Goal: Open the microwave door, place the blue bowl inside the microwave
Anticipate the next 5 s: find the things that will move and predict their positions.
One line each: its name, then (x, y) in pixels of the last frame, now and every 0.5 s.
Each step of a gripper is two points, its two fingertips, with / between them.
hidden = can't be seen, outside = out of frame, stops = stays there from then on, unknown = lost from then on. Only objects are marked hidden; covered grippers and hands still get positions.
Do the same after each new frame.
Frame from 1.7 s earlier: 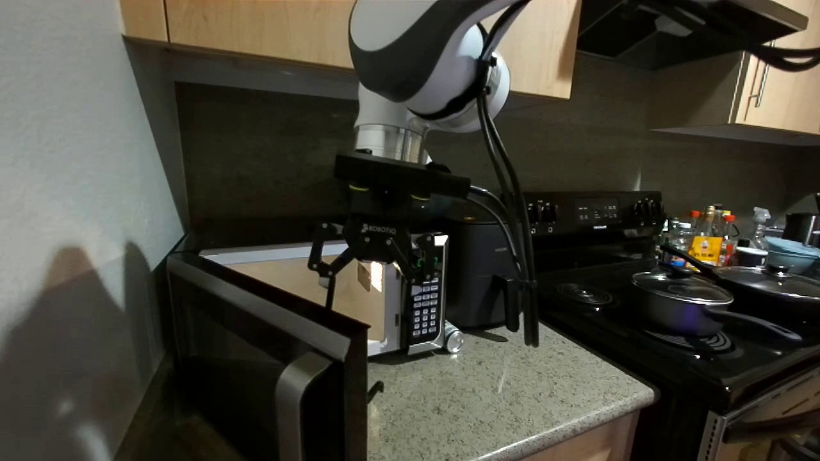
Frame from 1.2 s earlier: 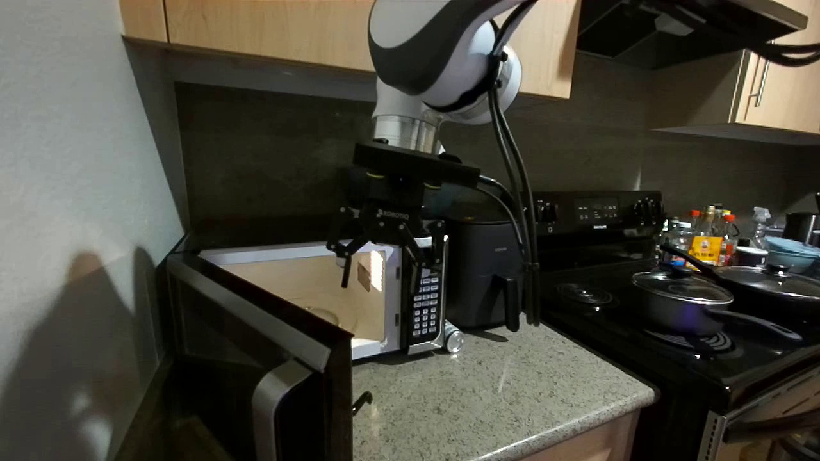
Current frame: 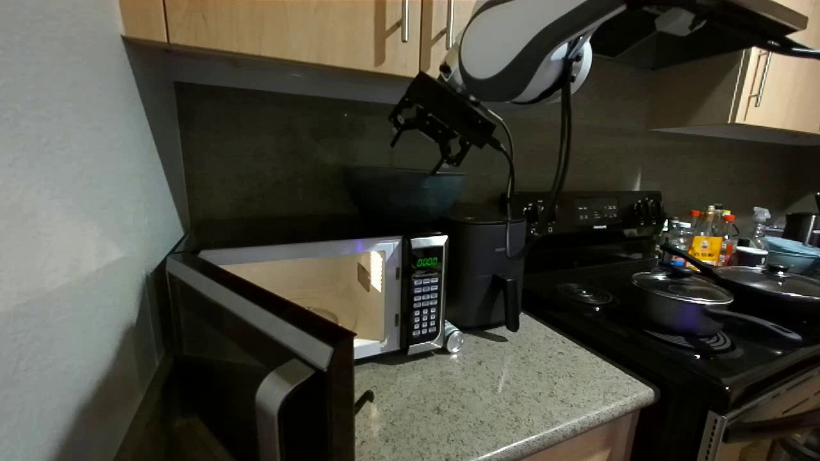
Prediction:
gripper: (432, 172)/(395, 146) (453, 173)/(415, 145) (455, 192)/(419, 161) (454, 167)/(425, 132) (450, 177)/(427, 141) (454, 200)/(430, 166) (443, 206)/(417, 173) (428, 182)/(401, 149) (425, 174)/(399, 141) (426, 178)/(402, 147) (425, 196)/(400, 168)

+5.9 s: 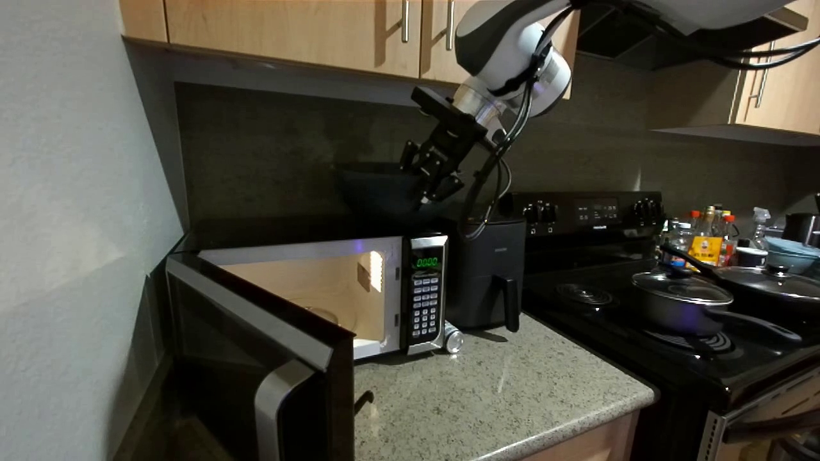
microwave door: (260, 369) (249, 372) (198, 378) (149, 378) stops
blue bowl: (389, 191) (302, 197) (276, 241) (301, 287) (306, 310) (312, 334) (312, 331) (304, 318) (297, 317) (291, 312) (288, 322)
gripper: (413, 212)/(399, 199) (364, 237)/(360, 235) (363, 266)/(359, 264) (412, 307)/(408, 306) (411, 320)/(406, 319) (416, 358)/(412, 357) (399, 349)/(395, 348) (380, 342)/(377, 341) (372, 345)/(369, 343) (349, 338)/(347, 336) (357, 350)/(354, 348)

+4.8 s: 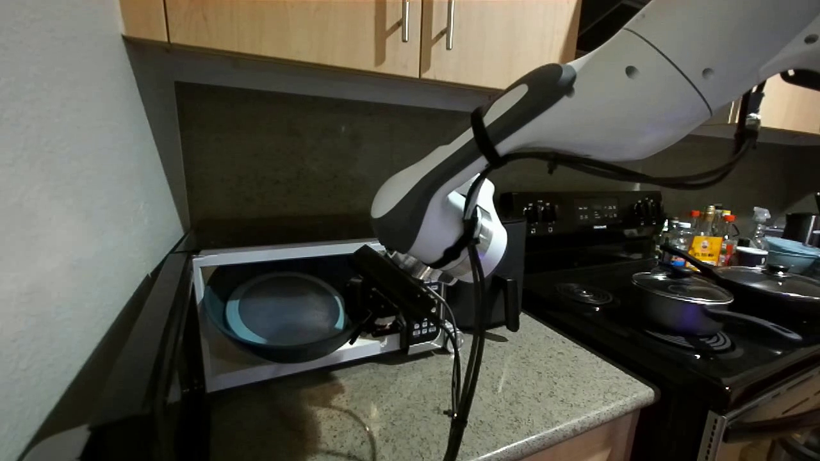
blue bowl: (287, 310) (289, 340) (297, 380) (300, 392) (311, 383) (309, 385) (305, 382) (297, 357) (294, 336) (299, 324) (302, 313)
gripper: (351, 341)/(348, 338) (372, 351)/(358, 340) (389, 357)/(358, 333) (396, 365)/(357, 338) (438, 409)/(389, 396) (419, 404)/(395, 398) (402, 390)/(395, 388) (385, 370)/(378, 367) (381, 335)/(376, 332) (381, 316)/(376, 312) (379, 315)/(374, 311)

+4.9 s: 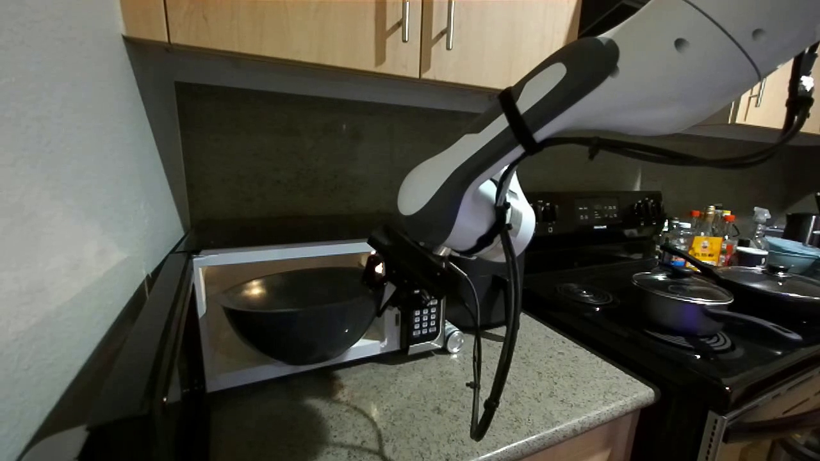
blue bowl: (302, 314) (298, 311) (298, 311) (309, 332) (316, 352) stops
gripper: (379, 314)/(374, 310) (372, 324)/(369, 320) (369, 320)/(365, 317) (388, 324)/(368, 308) (399, 331)/(365, 305) (418, 359)/(374, 340) (465, 360)/(410, 357) (480, 364)/(422, 363) (521, 408)/(458, 398) (482, 427)/(419, 415) (429, 453)/(365, 442)

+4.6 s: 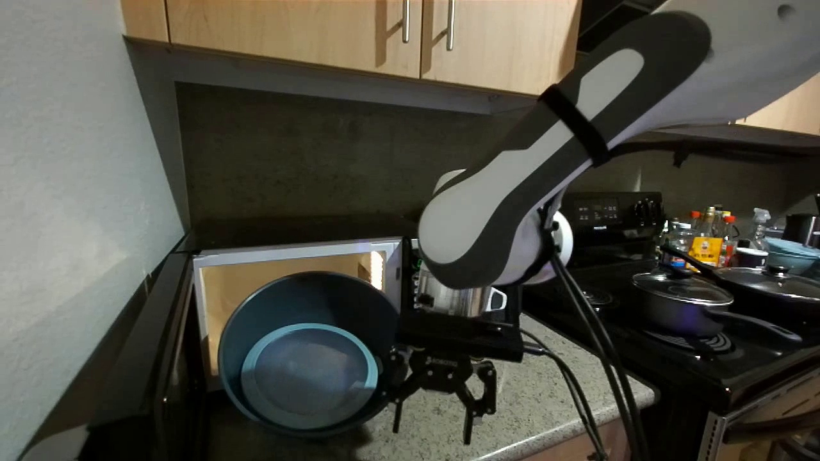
microwave door: (146, 378) (146, 378) (146, 378) (146, 378) (146, 378) (146, 378) (137, 378) stops
blue bowl: (314, 353) (314, 353) (314, 353) (314, 353) (314, 353) (306, 354) (290, 344) (284, 320) (290, 311) (295, 313) (291, 306)
gripper: (466, 439)/(402, 428) (423, 446)/(360, 434) (403, 404)/(343, 386) (415, 418)/(356, 399) (419, 423)/(364, 404) (394, 420)/(361, 407) (369, 401)/(361, 398) (355, 358)/(351, 354) (352, 344)/(349, 340) (361, 358)/(357, 354) (346, 331)/(343, 328)

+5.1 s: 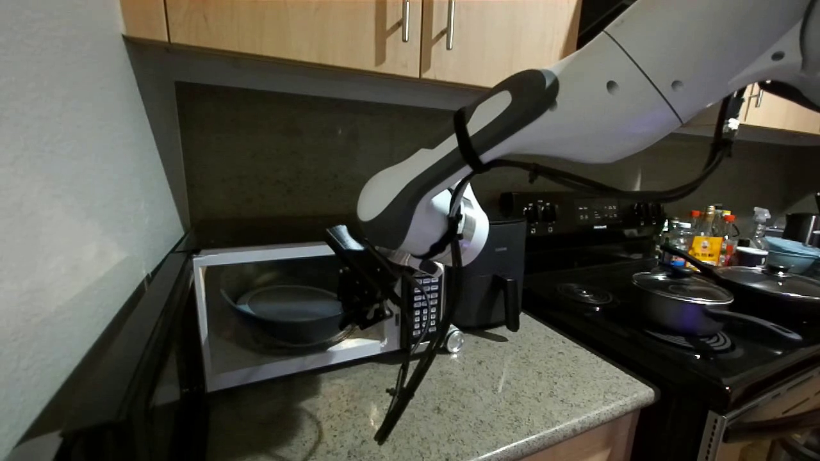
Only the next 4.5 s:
gripper: (344, 330)/(341, 327) (350, 320)/(336, 300) (366, 359)/(331, 332) (374, 360)/(339, 334) (352, 325)/(339, 309) (348, 312)/(339, 299) (349, 316)/(326, 284) (342, 316)/(314, 275) (340, 318)/(309, 275) (344, 338)/(304, 294)

